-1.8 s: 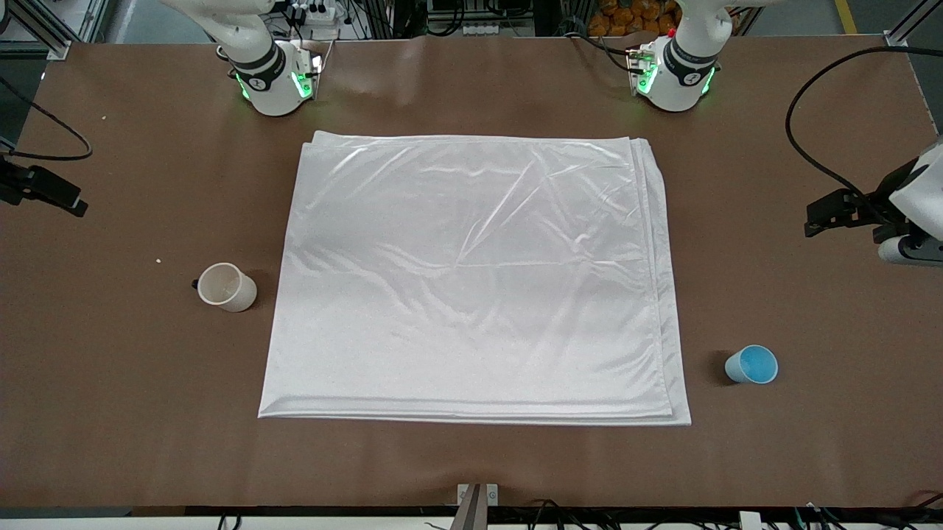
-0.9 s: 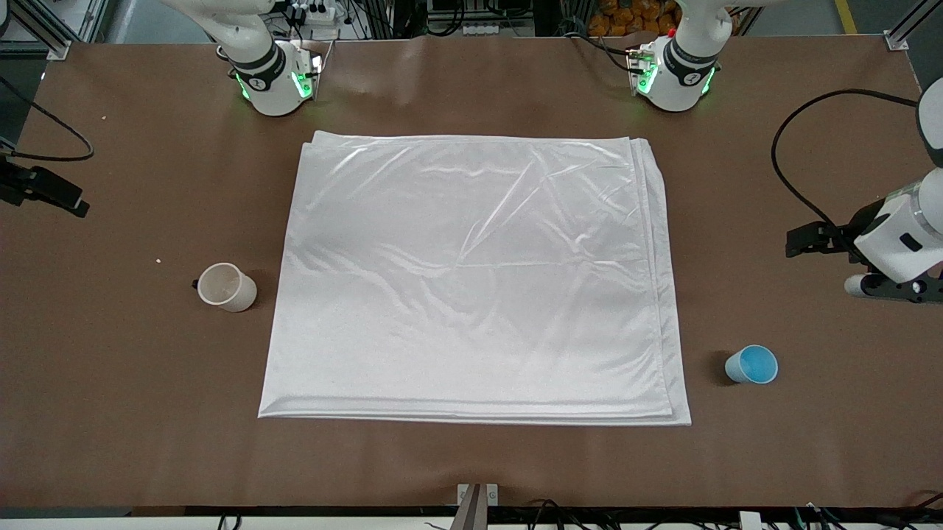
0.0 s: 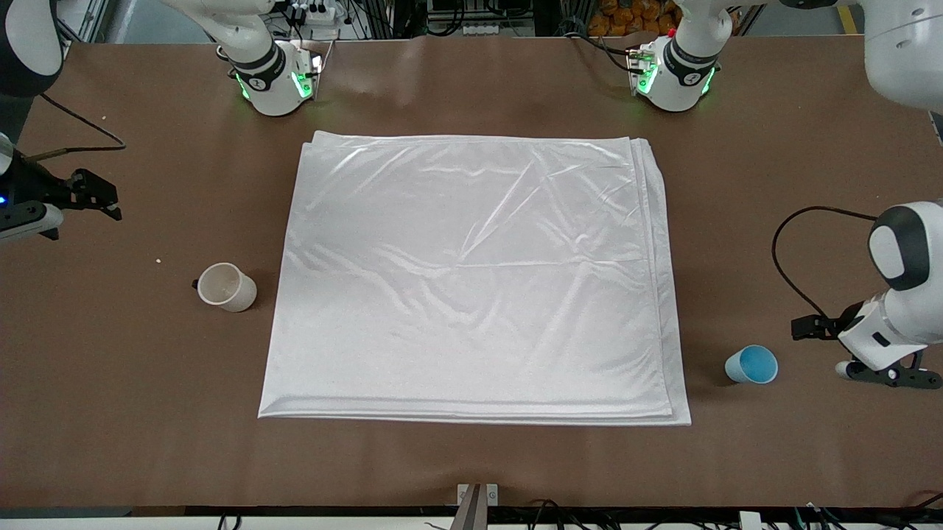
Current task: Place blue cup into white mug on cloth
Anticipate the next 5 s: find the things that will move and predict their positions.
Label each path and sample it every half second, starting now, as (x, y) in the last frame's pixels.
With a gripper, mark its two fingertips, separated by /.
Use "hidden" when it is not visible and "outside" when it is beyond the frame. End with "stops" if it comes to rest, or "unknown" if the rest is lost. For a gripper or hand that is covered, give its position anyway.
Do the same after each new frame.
white mug: (225, 287) (225, 287) (225, 287) (225, 287) (225, 287) (225, 287) (225, 287) (225, 287) (221, 292) (241, 294) (301, 287)
blue cup: (751, 365) (751, 365) (751, 365) (751, 365) (751, 365) (751, 365) (752, 366) (754, 369) (759, 367) (756, 358) (728, 353)
robot's left gripper: (796, 337)/(847, 342) (769, 360)/(816, 366) (764, 362)/(810, 368) (754, 364)/(799, 370) (745, 365)/(788, 371) (750, 367)/(794, 373) (755, 370)/(791, 374) (767, 374)/(771, 374) (772, 368)/(775, 368) (771, 362)/(773, 362) (745, 356)/(747, 356)
robot's right gripper: (59, 234)/(117, 216) (78, 250)/(124, 216) (107, 262)/(141, 223) (139, 280)/(162, 240) (157, 298)/(173, 258) (171, 308)/(184, 270) (185, 308)/(197, 271) (192, 305)/(201, 277) (192, 299)/(194, 291) (202, 303)/(204, 295) (270, 299)/(272, 291)

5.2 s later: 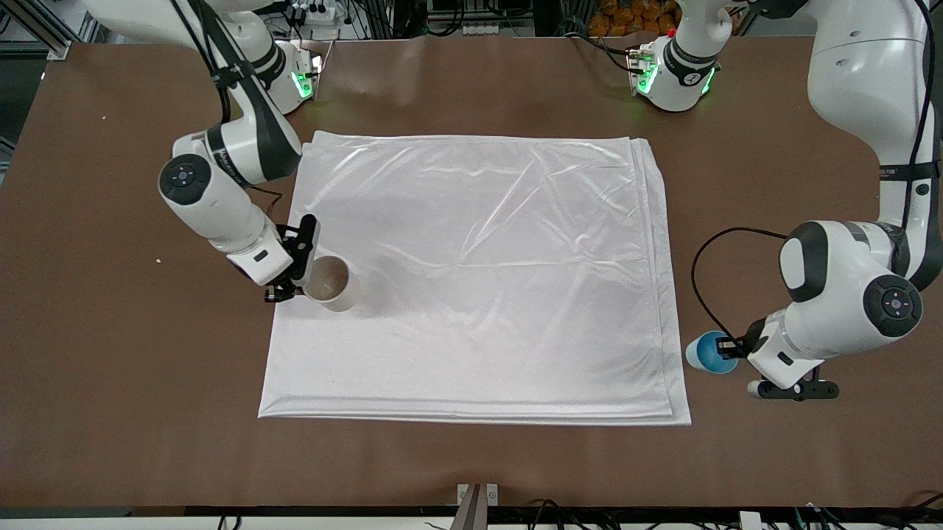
white mug: (332, 283) (396, 266) (434, 271) (449, 275) stops
blue cup: (712, 352) (669, 340) (633, 332) (609, 324) (592, 318) (554, 302) (523, 289) (484, 266) (455, 260) (450, 271) (449, 275)
robot's left gripper: (725, 355)/(727, 355) (678, 342)/(681, 342) (639, 331)/(641, 330) (618, 324)/(621, 323) (605, 318)/(607, 318) (568, 300)/(570, 299) (538, 287)/(540, 286) (498, 260)/(500, 260) (470, 258)/(472, 257) (466, 269)/(468, 269) (464, 271)/(466, 270)
robot's right gripper: (299, 293)/(301, 284) (366, 276)/(367, 268) (410, 277)/(411, 270) (419, 282)/(420, 275) (420, 293)/(425, 268) (375, 303)/(391, 265) (299, 287)/(329, 247) (201, 247)/(248, 212) (127, 209)/(187, 185) (74, 191)/(136, 175) (32, 182)/(99, 167)

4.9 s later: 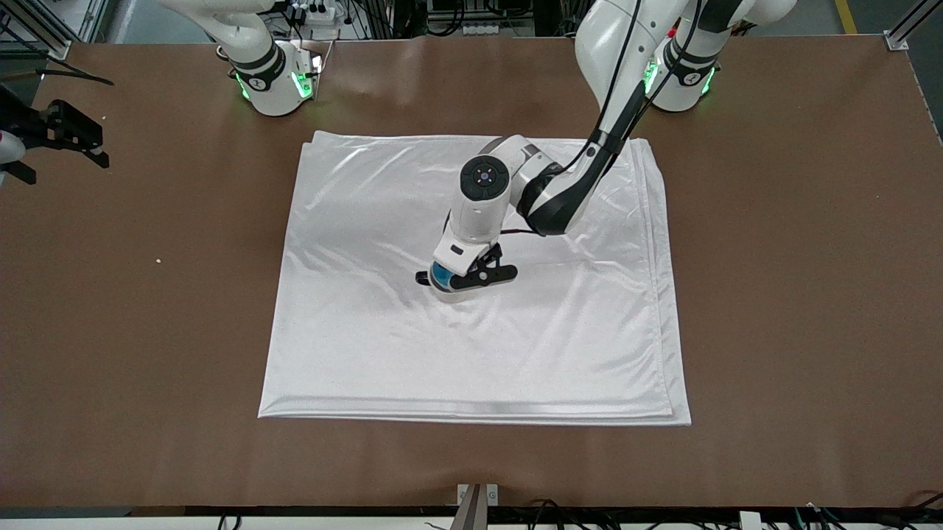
robot's left gripper: (464, 271)/(466, 270) (455, 272)/(475, 268) (452, 284)/(493, 276) (529, 336)/(573, 329) (644, 357)/(691, 352) (721, 324)/(771, 322) (765, 276)/(818, 274) (797, 240)/(858, 242) (802, 219)/(864, 224) (819, 214)/(882, 217) (814, 215)/(876, 218)
robot's right gripper: (38, 178)/(105, 163) (22, 190)/(88, 177) (2, 187)/(68, 182) (8, 185)/(72, 186) (6, 184)/(70, 186) outside/(63, 187) outside/(58, 187) stops

